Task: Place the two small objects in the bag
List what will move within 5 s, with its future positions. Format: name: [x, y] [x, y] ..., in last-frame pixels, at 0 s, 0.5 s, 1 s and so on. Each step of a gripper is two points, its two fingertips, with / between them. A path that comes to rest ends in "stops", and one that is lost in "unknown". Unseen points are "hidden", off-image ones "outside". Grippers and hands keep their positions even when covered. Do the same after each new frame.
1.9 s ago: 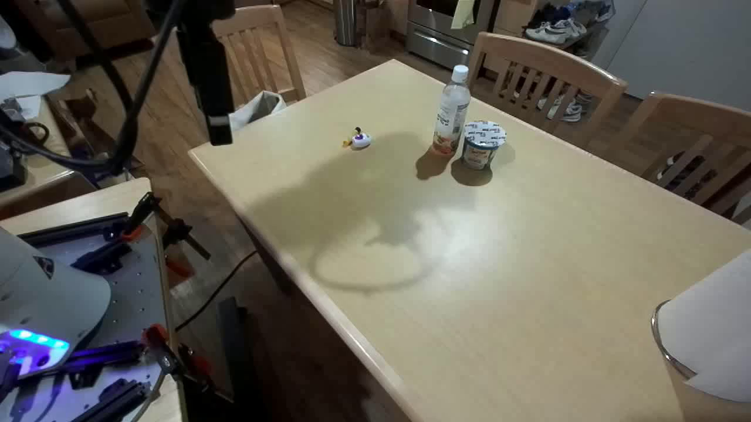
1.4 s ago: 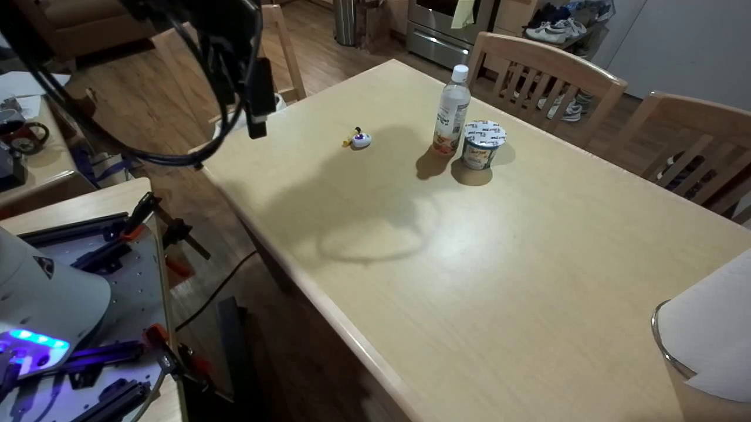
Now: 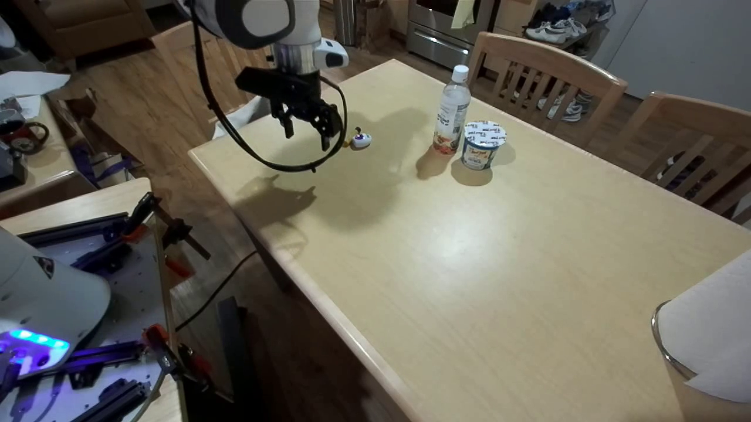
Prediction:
gripper: [324, 149]/[292, 137] [332, 147]/[304, 133] [343, 146]/[325, 128] [352, 147]/[335, 128] [360, 140]/[342, 122] [362, 142]/[348, 123] [358, 159]/[349, 137] [360, 160]/[351, 140] [361, 155]/[347, 141] [364, 147]/[343, 142] [369, 145]/[343, 142]

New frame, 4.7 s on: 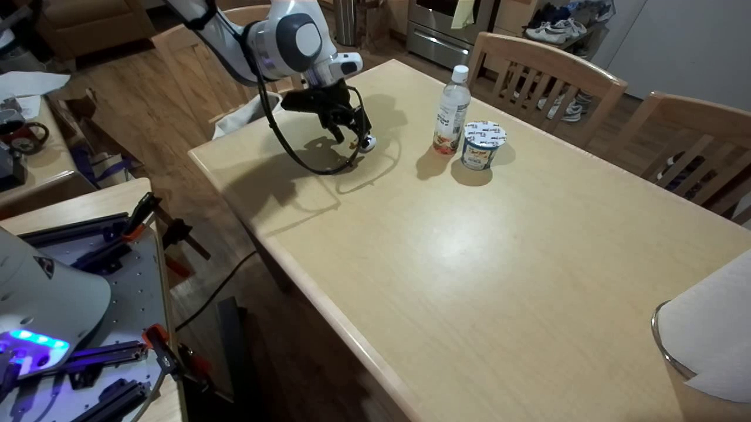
small white toy with orange charm: [365, 143] [364, 143] [364, 143] [364, 143] [364, 142] [363, 139] [341, 114] [315, 83] [314, 86] [300, 82] [291, 69]
gripper: [365, 146]/[342, 142] [372, 142]/[346, 139] [373, 141]/[347, 137] [376, 144]/[349, 138] [374, 143]/[354, 139] [372, 141]/[359, 138] [365, 127]/[352, 125] [322, 83]/[308, 84] [323, 87]/[309, 89] [307, 85]/[294, 88] [299, 79]/[287, 83]

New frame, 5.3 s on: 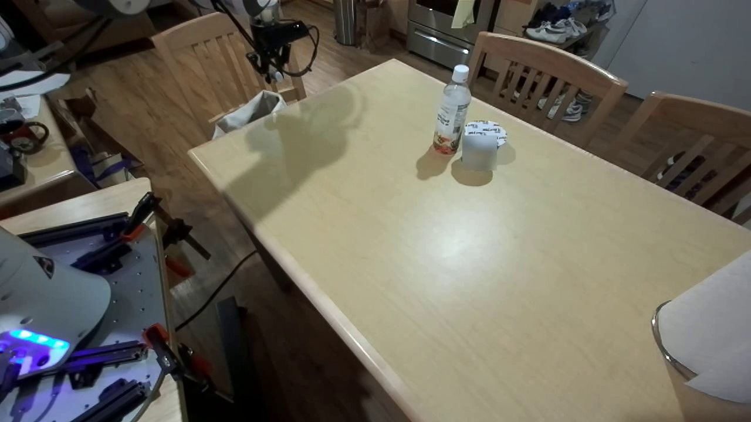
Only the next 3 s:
small white toy with orange charm: [275, 75] [254, 88] [256, 107] hidden hidden hidden hidden
gripper: [281, 77]/[270, 82] [256, 90]/[246, 94] [260, 104]/[248, 107] [275, 103]/[249, 104] [298, 68]/[269, 69] [311, 35]/[281, 37] [304, 53]/[277, 50]

